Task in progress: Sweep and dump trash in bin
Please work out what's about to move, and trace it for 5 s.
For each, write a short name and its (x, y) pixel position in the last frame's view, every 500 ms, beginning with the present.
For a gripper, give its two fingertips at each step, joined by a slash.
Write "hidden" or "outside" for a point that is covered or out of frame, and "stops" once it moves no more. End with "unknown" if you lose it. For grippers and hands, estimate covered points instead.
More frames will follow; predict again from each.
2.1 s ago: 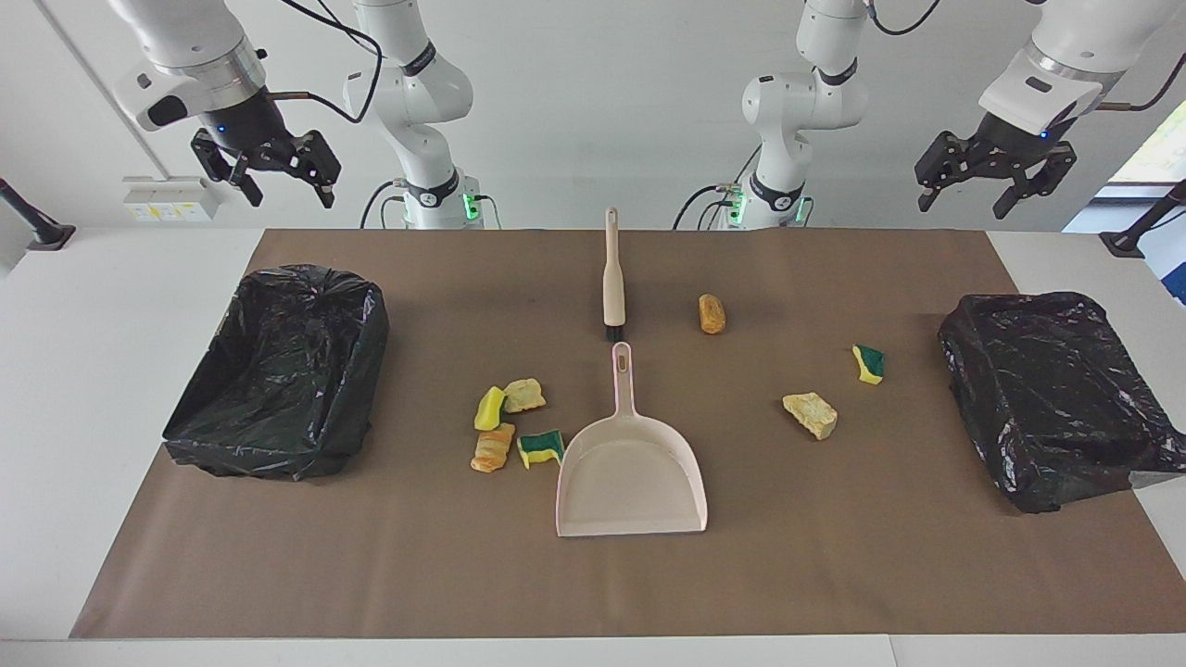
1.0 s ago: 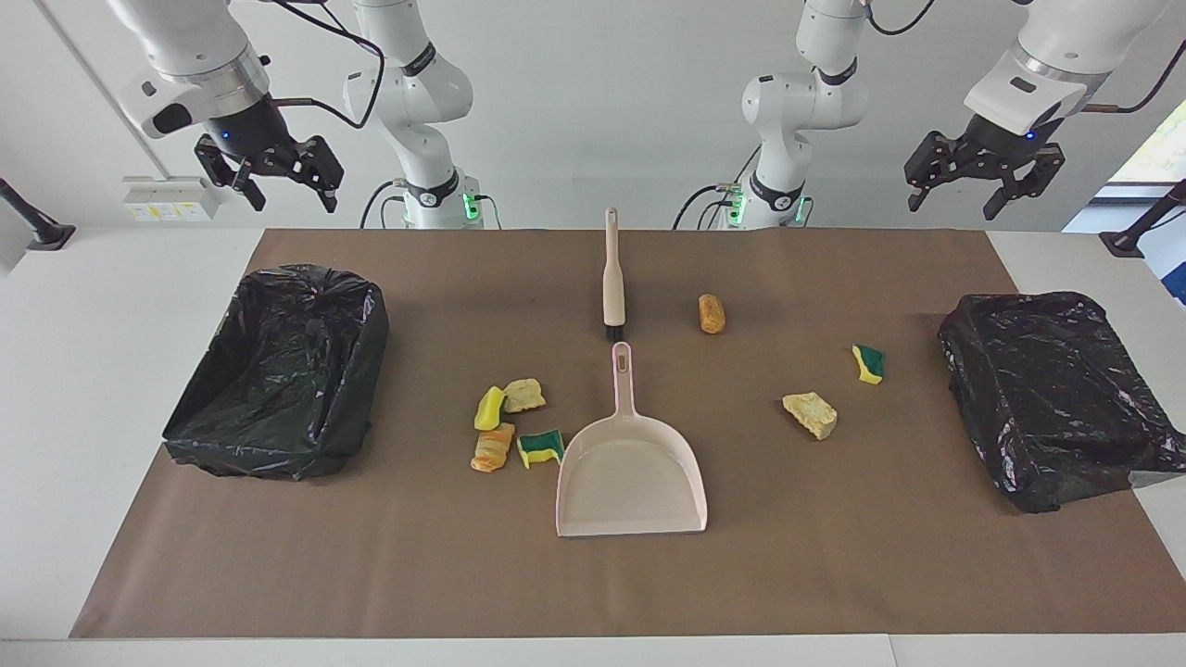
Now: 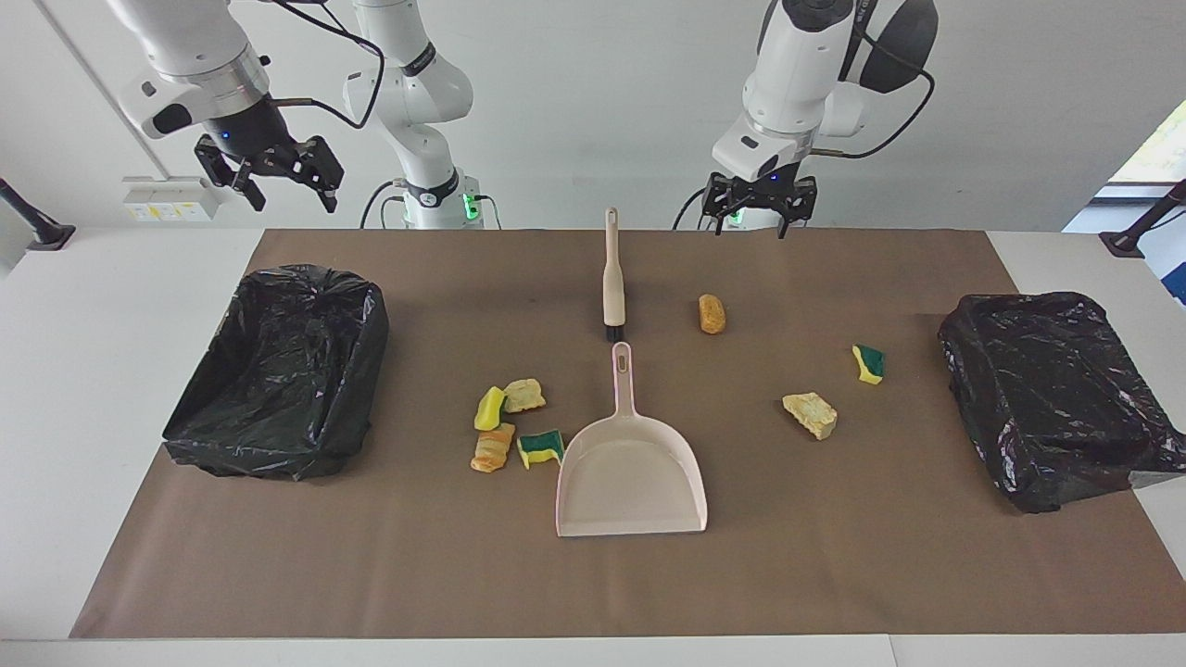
beige hand brush: (613, 280) (613, 280) (613, 280) (613, 280) (613, 280) (619, 281) (650, 289) (688, 312) (768, 373) (815, 395) (854, 418)
large pale bread chunk: (810, 415) (810, 415) (810, 415) (810, 415) (810, 415) (810, 415) (810, 415) (810, 415) (815, 417) (841, 428) (845, 431)
robot's left gripper: (719, 232)/(777, 234) (647, 228)/(698, 230) (601, 222)/(646, 225) (590, 228)/(633, 232) (590, 234)/(630, 238) (604, 241)/(619, 242) (644, 243)/(656, 242) (699, 275)/(711, 275) (785, 332)/(799, 334) (818, 339)/(833, 341) (897, 390)/(914, 394)
robot's right gripper: (265, 207)/(331, 209) (265, 207)/(331, 209) (265, 207)/(331, 209) (265, 207)/(331, 209) (243, 207)/(313, 214) (260, 215)/(329, 218) (332, 272)/(399, 276) (482, 340)/(543, 346) (571, 347)/(627, 348) (596, 372)/(648, 372) (595, 376)/(638, 373)

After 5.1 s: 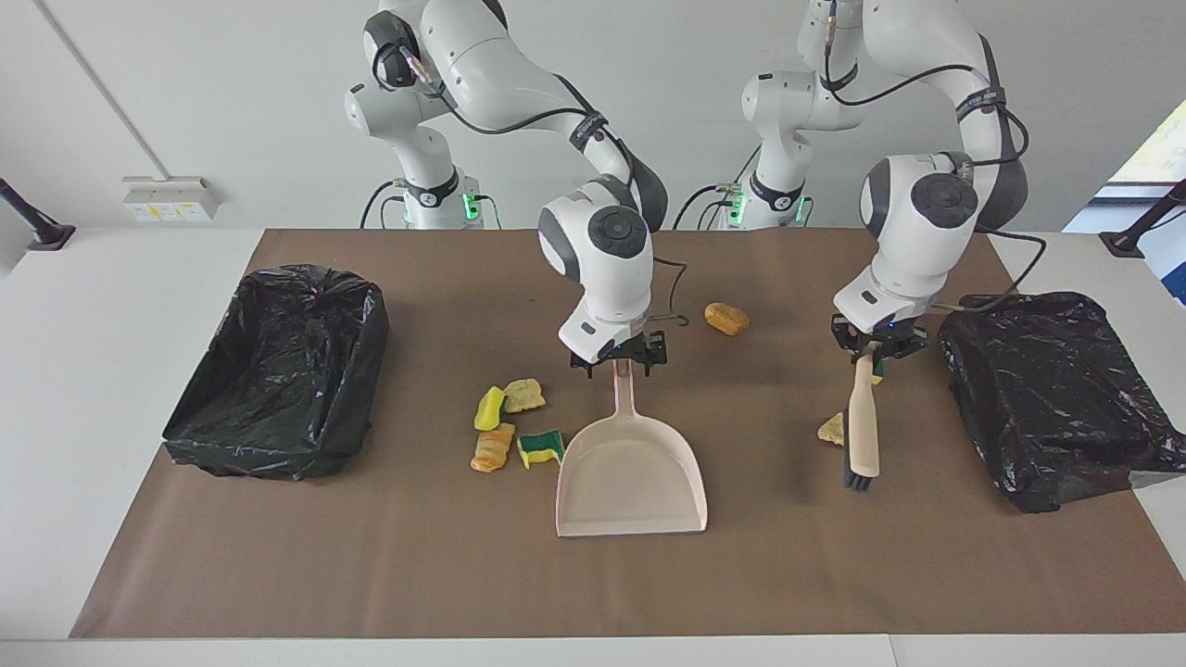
beige hand brush: (862, 422) (895, 458) (872, 422) (824, 331) (899, 337) (922, 345) (878, 346) (747, 331) (665, 290) (689, 278) (703, 275)
pink dustpan: (630, 463) (650, 463) (653, 443) (626, 339) (617, 304) (625, 313) (626, 316) stops
brown bread roll: (726, 319) (726, 319) (726, 319) (726, 319) (726, 319) (726, 319) (726, 318) (720, 313) (699, 300) (698, 300) (683, 300)
large pale bread chunk: (845, 432) (844, 431) (830, 416) (770, 360) (774, 364) (778, 367) (771, 366) (713, 359) (627, 339) stops
small green-yellow sponge piece: (867, 363) (867, 363) (867, 363) (867, 363) (867, 363) (867, 363) (844, 360) (718, 337) (622, 307) stops
robot's left gripper: (918, 404)/(935, 410) (922, 396)/(937, 404) (861, 311)/(873, 319) (832, 274)/(846, 278) (889, 285)/(903, 282) (883, 301)/(896, 297) (787, 295)/(800, 294) (696, 265)/(708, 267) (661, 228)/(674, 229) (678, 219)/(689, 213) (673, 237)/(684, 233)
robot's right gripper: (599, 377)/(634, 374) (610, 375)/(627, 371) (587, 340)/(602, 330) (537, 292)/(546, 279) (534, 287)/(538, 273) (544, 303)/(546, 290) (553, 301)/(557, 288) stops

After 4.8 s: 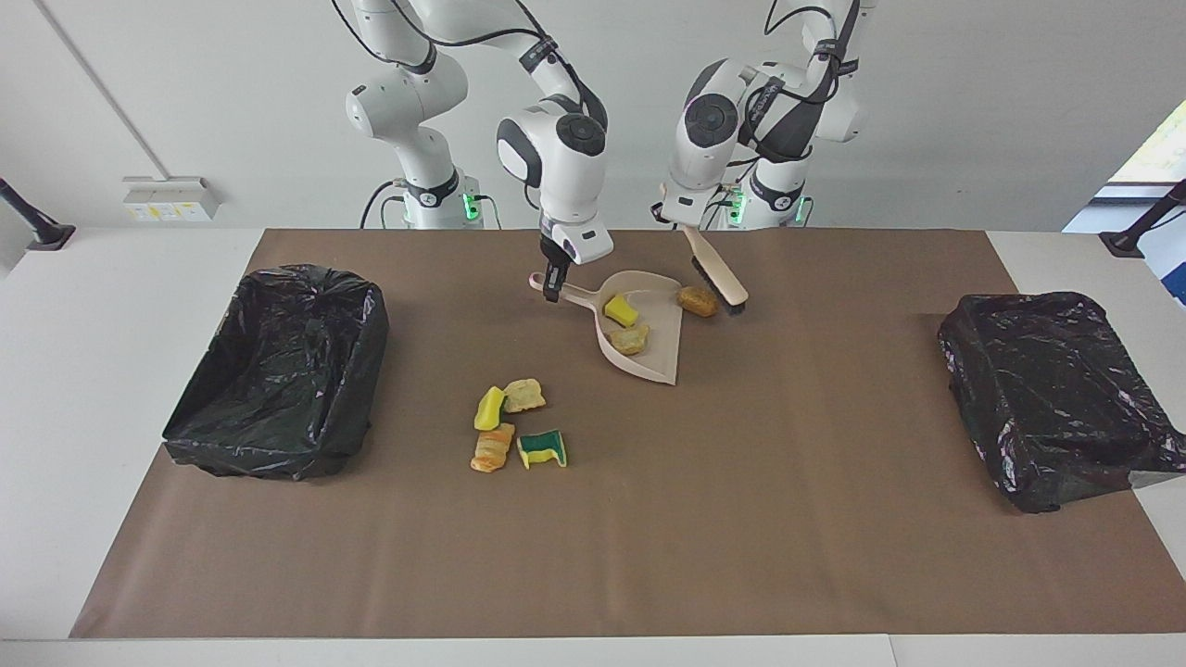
beige hand brush: (715, 267) (681, 290) (694, 286) (708, 261) (688, 246) (671, 249) stops
pink dustpan: (630, 322) (630, 322) (630, 322) (625, 329) (593, 333) (490, 314) (396, 296) (321, 286) (236, 302) (189, 321) (180, 321)
brown bread roll: (697, 300) (658, 300) (657, 302) (655, 310) (625, 314) (527, 292) (435, 271) (363, 264) (285, 281) (244, 299) (238, 298)
large pale bread chunk: (628, 339) (628, 339) (628, 339) (622, 346) (582, 348) (476, 334) (380, 319) (304, 308) (238, 324) (244, 363) (255, 382)
small green-yellow sponge piece: (621, 309) (621, 309) (621, 309) (616, 316) (581, 315) (481, 295) (389, 276) (314, 269) (243, 288) (214, 309) (211, 311)
robot's left gripper: (687, 228)/(698, 222) (657, 245)/(669, 243) (681, 234)/(694, 234) (696, 209)/(710, 209) (677, 203)/(689, 202) (650, 210)/(662, 208) (647, 215)/(659, 213) (634, 234)/(677, 233) (686, 255)/(743, 260) (779, 228)/(846, 235) (829, 216)/(896, 224)
robot's right gripper: (553, 301)/(557, 288) (553, 301)/(557, 288) (553, 301)/(557, 288) (548, 303)/(553, 291) (515, 298)/(522, 286) (385, 273)/(396, 259) (235, 254)/(247, 240) (120, 251)/(135, 239) (85, 285)/(99, 271) (62, 278)/(74, 263) (48, 278)/(58, 262)

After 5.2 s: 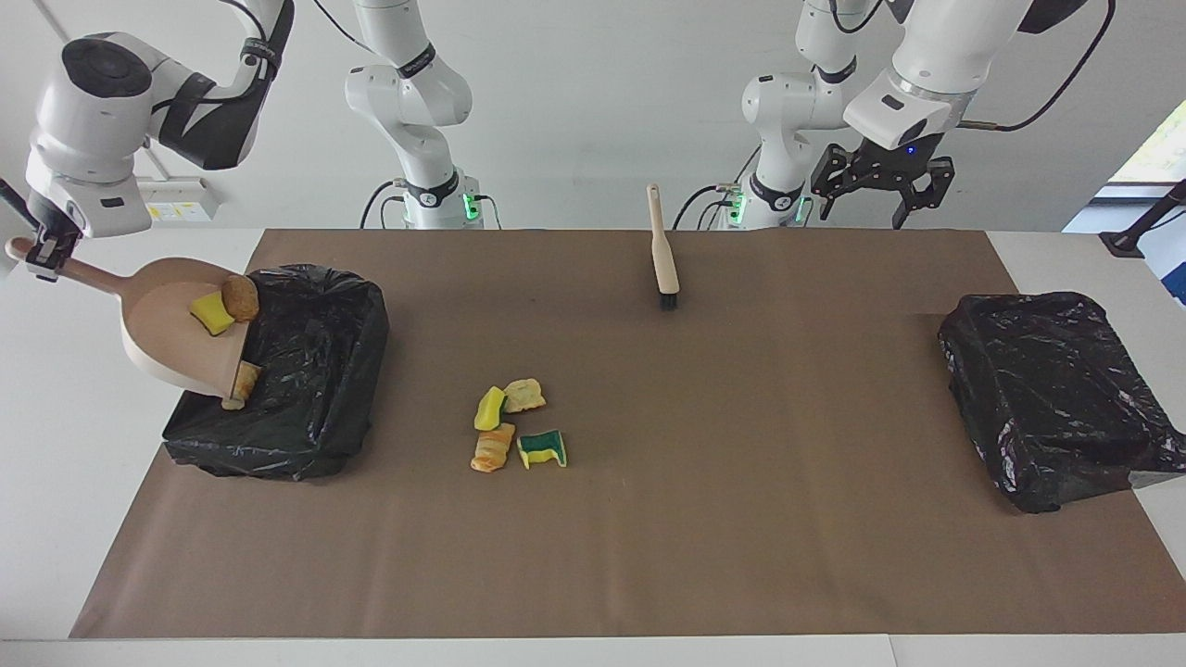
pink dustpan: (178, 321) (174, 316) (188, 311) (304, 337) (447, 370) (547, 392) (640, 416) (692, 427) (699, 426) stops
brown bread roll: (239, 298) (285, 322) stops
small green-yellow sponge piece: (213, 313) (253, 333) stops
robot's left gripper: (831, 212)/(899, 220) (831, 211)/(900, 219) (850, 216)/(917, 223) (863, 218)/(929, 224) (880, 224)/(946, 228) (880, 223)/(947, 227) (886, 223)/(952, 226) (895, 226)/(962, 229) (898, 228)/(965, 231) (846, 283)/(914, 291) (701, 349)/(758, 352)
robot's right gripper: (52, 281)/(61, 264) (34, 264)/(45, 248) (83, 240)/(102, 227) (233, 261)/(253, 251) (396, 288)/(414, 280) (511, 299)/(529, 294) (612, 328)/(630, 326) (665, 344)/(682, 342) (666, 346)/(695, 343) (655, 308)/(705, 305) (655, 237)/(700, 230)

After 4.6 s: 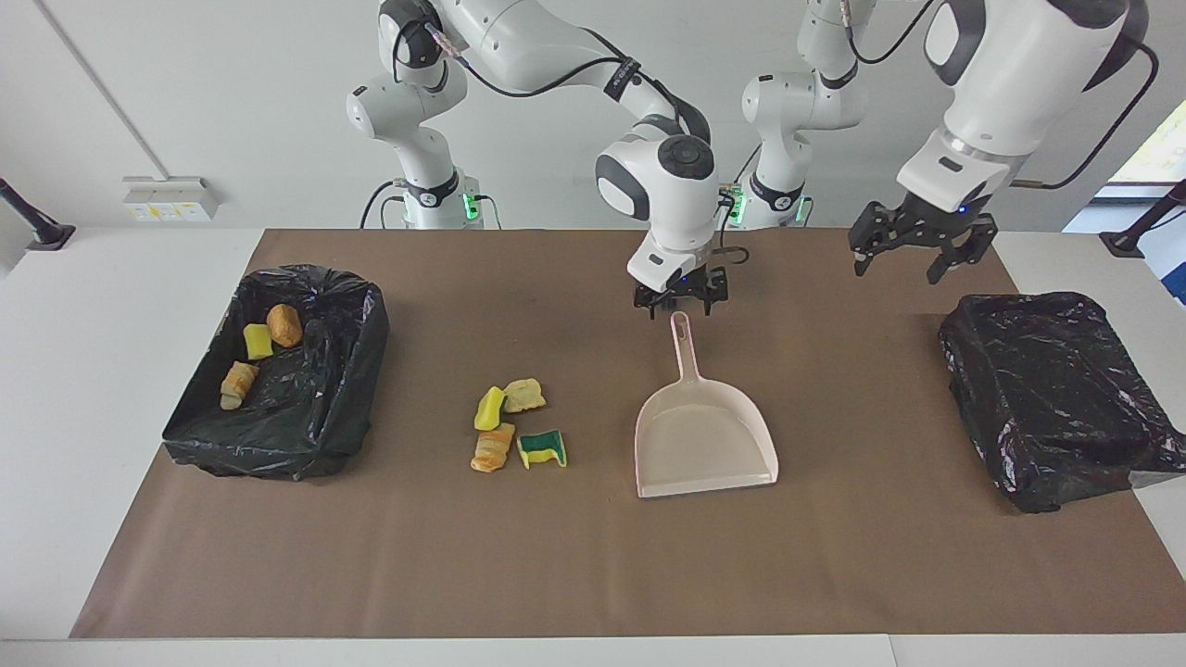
beige hand brush: (663, 252) (663, 252) (663, 252) (663, 252) (666, 253) (643, 254) (570, 282) (495, 322) (457, 389) (474, 400) (505, 387)
pink dustpan: (702, 428) (702, 428) (702, 428) (702, 428) (702, 428) (688, 425) (701, 422) (708, 423) (685, 423) (674, 409) (676, 404)
yellow sponge piece: (489, 408) (489, 408) (489, 408) (489, 408) (489, 408) (489, 408) (489, 408) (489, 408) (489, 408) (501, 404) (527, 394)
small pale bread chunk: (523, 395) (523, 395) (523, 395) (523, 395) (523, 395) (523, 395) (523, 395) (523, 395) (523, 395) (530, 391) (553, 384)
golden croissant: (493, 446) (493, 446) (493, 446) (493, 446) (493, 446) (493, 446) (493, 446) (493, 446) (493, 446) (506, 442) (533, 432)
large green-yellow sponge piece: (541, 448) (541, 448) (541, 448) (541, 448) (541, 448) (541, 448) (541, 448) (541, 448) (541, 448) (547, 450) (566, 451)
robot's left gripper: (813, 300)/(880, 308) (685, 357)/(740, 360) (677, 368)/(728, 370) (672, 366)/(717, 370) (671, 364)/(709, 368) (684, 366)/(702, 369) (750, 365)/(766, 376) (763, 383)/(774, 398) (739, 392)/(748, 408) (729, 375)/(735, 391) (734, 372)/(741, 387)
robot's right gripper: (656, 294)/(705, 289) (651, 227)/(694, 220) (634, 214)/(675, 206) (636, 218)/(674, 210) (650, 216)/(661, 213) (626, 202)/(639, 201) (554, 203)/(567, 202) (455, 288)/(470, 288) (441, 347)/(456, 347) (459, 342)/(473, 342) (523, 321)/(536, 320)

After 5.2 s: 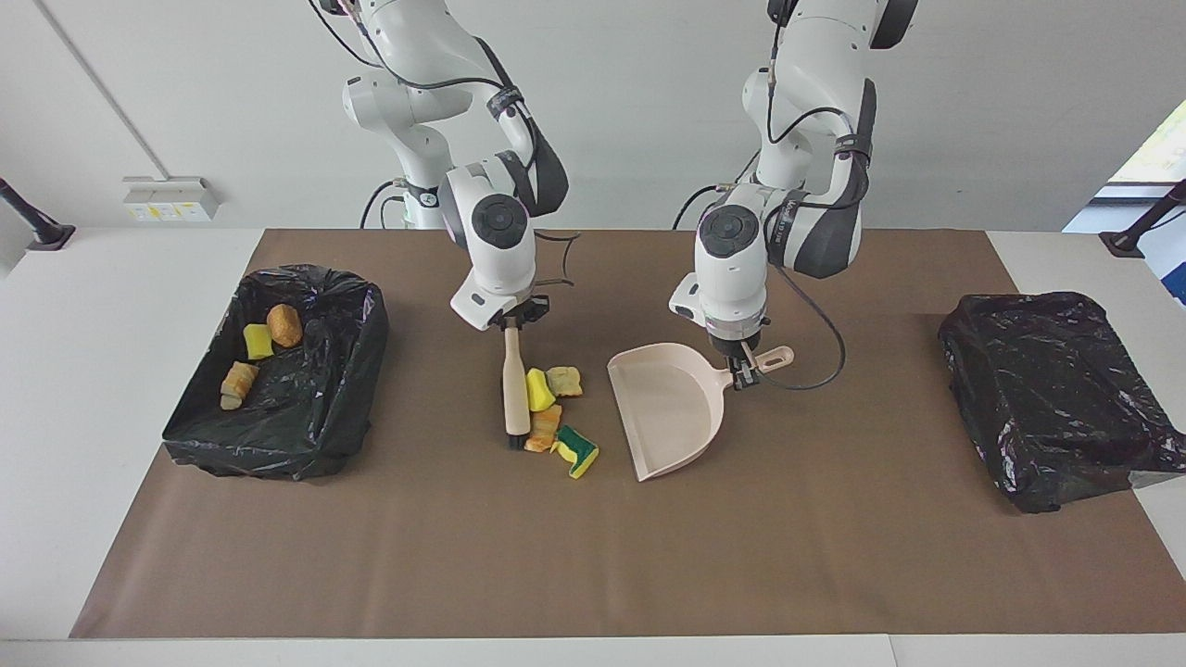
beige hand brush: (515, 384) (610, 345) (615, 336) (520, 391) (576, 406) (625, 370) (636, 360) (629, 296) (630, 264) (630, 270) (630, 278)
pink dustpan: (676, 404) (680, 404) (684, 404) (693, 410) (697, 411) (701, 414) (704, 415) (793, 405) (968, 376) (1085, 363) (1127, 359)
yellow sponge piece: (537, 389) (638, 365) (649, 372) (654, 376) (657, 376) (684, 385) (693, 387) (784, 377) (961, 348) (1078, 333) (1074, 344)
small pale bread chunk: (563, 382) (664, 369) (671, 371) (680, 374) (682, 374) (694, 376) (698, 376) (789, 367) (951, 343) (1060, 332) (1080, 321)
golden croissant: (543, 428) (639, 398) (651, 404) (662, 408) (666, 408) (701, 420) (711, 422) (799, 416) (974, 388) (1095, 374) (1107, 371)
large green-yellow sponge piece: (574, 452) (612, 448) (612, 448) (612, 448) (630, 446) (675, 429) (686, 424) (773, 414) (951, 384) (1069, 369) (1066, 376)
robot's left gripper: (735, 371)/(742, 386) (735, 371)/(742, 385) (741, 373)/(749, 387) (748, 374)/(757, 388) (750, 374)/(759, 388) (755, 375)/(764, 388) (770, 378)/(779, 392) (840, 380)/(850, 395) (1053, 345)/(1066, 360) (1181, 327)/outside outside
robot's right gripper: (545, 314)/(559, 312) (605, 289)/(618, 286) (565, 282)/(579, 278) (481, 338)/(495, 333) (534, 356)/(546, 350) (592, 314)/(604, 307) (588, 274)/(601, 268) (606, 218)/(619, 217) (625, 209)/(637, 209) (620, 224)/(632, 224) (620, 231)/(632, 230)

